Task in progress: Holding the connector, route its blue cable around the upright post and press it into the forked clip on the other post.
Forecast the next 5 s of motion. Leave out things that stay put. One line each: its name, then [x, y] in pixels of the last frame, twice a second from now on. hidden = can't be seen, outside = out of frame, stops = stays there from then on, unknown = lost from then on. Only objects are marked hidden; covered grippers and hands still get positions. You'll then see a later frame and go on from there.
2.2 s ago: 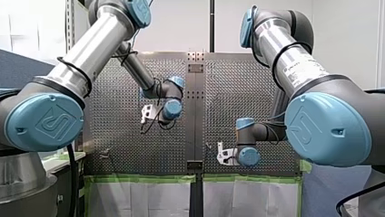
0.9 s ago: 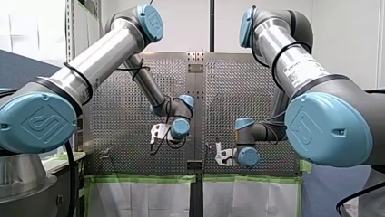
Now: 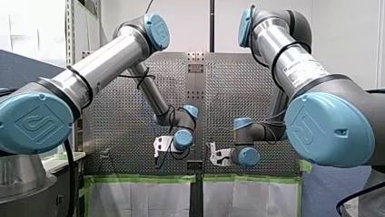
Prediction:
blue cable with connector: [170, 129] [167, 131] [161, 138] [155, 145] [153, 148] [153, 149] [155, 147] [156, 145] [158, 144] [160, 143] [162, 142]
robot's left gripper: [179, 149] [184, 148] [186, 148] [186, 148] [188, 155] [189, 153] [190, 160] [192, 156] [192, 153] stops
robot's right gripper: [224, 155] [223, 155] [223, 155] [223, 155] [226, 154] [230, 158] [233, 154] [234, 152] [236, 151] [238, 150] [241, 149]

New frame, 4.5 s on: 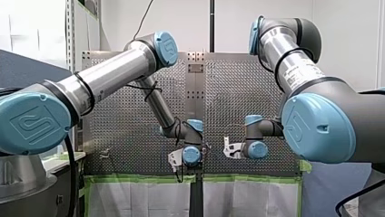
robot's left gripper: [193, 151] [193, 151] [192, 152] [190, 157] [192, 150] [194, 150] [194, 155] [193, 155] [194, 156] [191, 158] [187, 156]
robot's right gripper: [238, 150] [241, 149] [242, 150] [245, 152] [246, 150] [245, 151] [245, 154] [246, 156] stops

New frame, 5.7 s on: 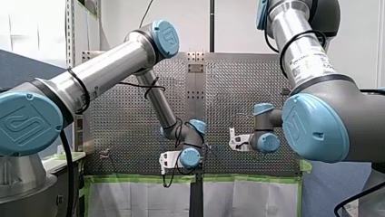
blue cable with connector: [167, 140] [167, 140] [168, 140] [169, 140] [170, 140] [174, 139] [178, 138] stops
robot's left gripper: [186, 158] [188, 153] [188, 151] [189, 151] [189, 152] [195, 154] [199, 152] [199, 152] [198, 153] [197, 155] [196, 157]
robot's right gripper: [243, 141] [243, 146] [245, 148] [245, 147] [248, 147] [249, 149] stops

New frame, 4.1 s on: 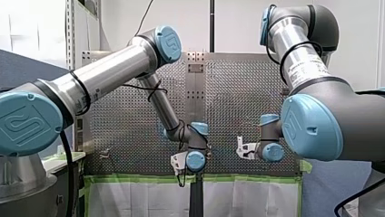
blue cable with connector: [179, 138] [179, 138] [179, 138] [180, 138] [180, 138] [180, 138] [180, 137] [182, 137] [183, 136] stops
robot's right gripper: [253, 148] [252, 149] [252, 149] [252, 149] [253, 148] [252, 148] [253, 148] [255, 148] [257, 146] [261, 143] [268, 140]

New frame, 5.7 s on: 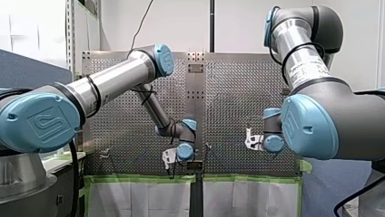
robot's left gripper: [187, 154] [192, 151] [198, 151] [203, 152] [204, 153] [209, 158] [209, 149] [207, 139] [200, 142] [190, 144] [189, 133]
robot's right gripper: [264, 141] [262, 141] [261, 143] [261, 144] [260, 144] [260, 144] [259, 144] [260, 137] [258, 123] [258, 120] [256, 134]

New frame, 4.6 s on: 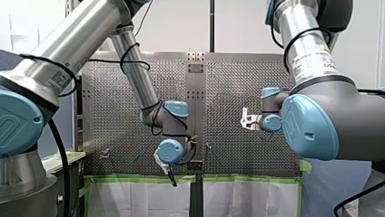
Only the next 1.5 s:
robot's left gripper: [189, 141] [187, 132] [186, 118] [182, 124]
robot's right gripper: [258, 122] [255, 136] stops

